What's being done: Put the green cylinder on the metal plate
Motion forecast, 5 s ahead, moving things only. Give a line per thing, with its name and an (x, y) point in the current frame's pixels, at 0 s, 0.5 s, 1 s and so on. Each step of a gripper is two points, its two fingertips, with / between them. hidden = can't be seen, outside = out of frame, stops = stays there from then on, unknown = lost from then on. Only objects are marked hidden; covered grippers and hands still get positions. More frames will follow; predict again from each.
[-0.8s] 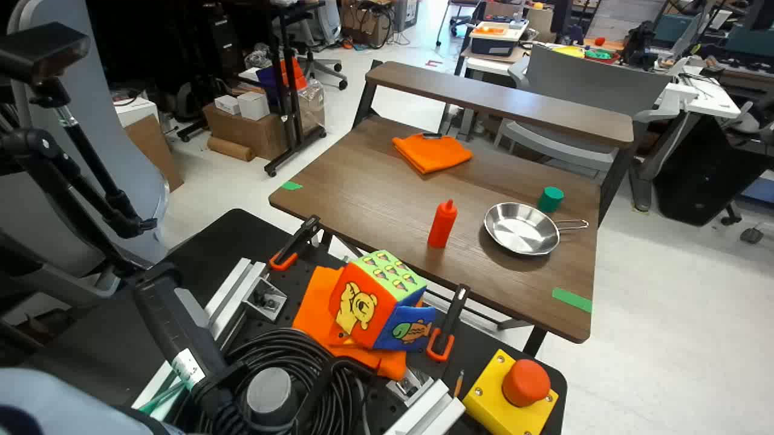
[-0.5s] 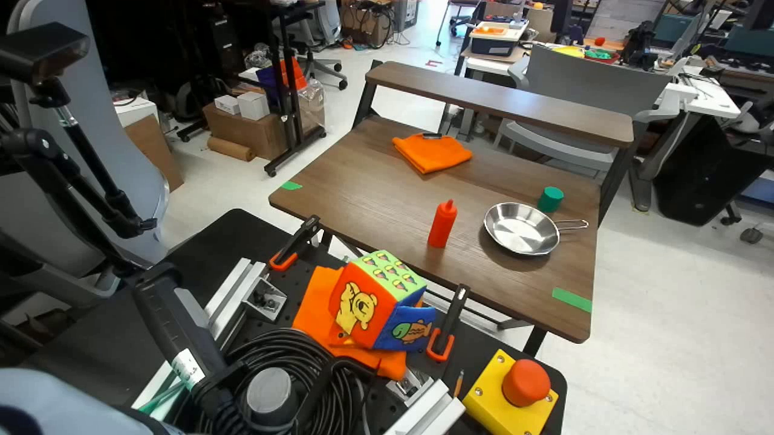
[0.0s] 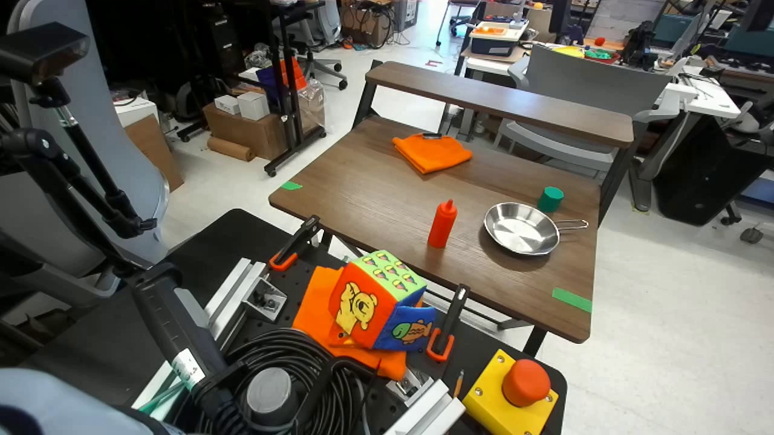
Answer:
green cylinder: (550, 199) (550, 199) (550, 199) (550, 199) (550, 199) (550, 199) (550, 199) (550, 199) (551, 200) (554, 188) (554, 165)
gripper: (753, 28)/(570, 32) (707, 53)/(579, 44) (693, 97)/(607, 80) (651, 146)/(593, 126) (623, 175)/(577, 156) (593, 187)/(555, 169) (573, 193)/(538, 176) (568, 202)/(533, 188) (564, 207)/(543, 200) (566, 195)/(550, 189) (565, 166)/(545, 160)

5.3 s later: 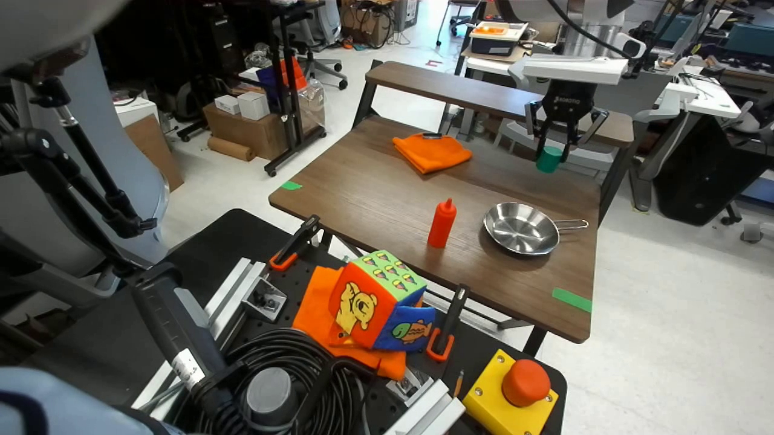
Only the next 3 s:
green cylinder: (549, 158) (535, 184) (519, 209) (516, 218) (519, 220) (523, 221) (525, 225)
gripper: (562, 162)/(540, 157) (549, 185)/(525, 183) (533, 211)/(509, 211) (528, 218)/(504, 216) (533, 222)/(509, 219) (539, 224)/(512, 219) (564, 195)/(516, 185)

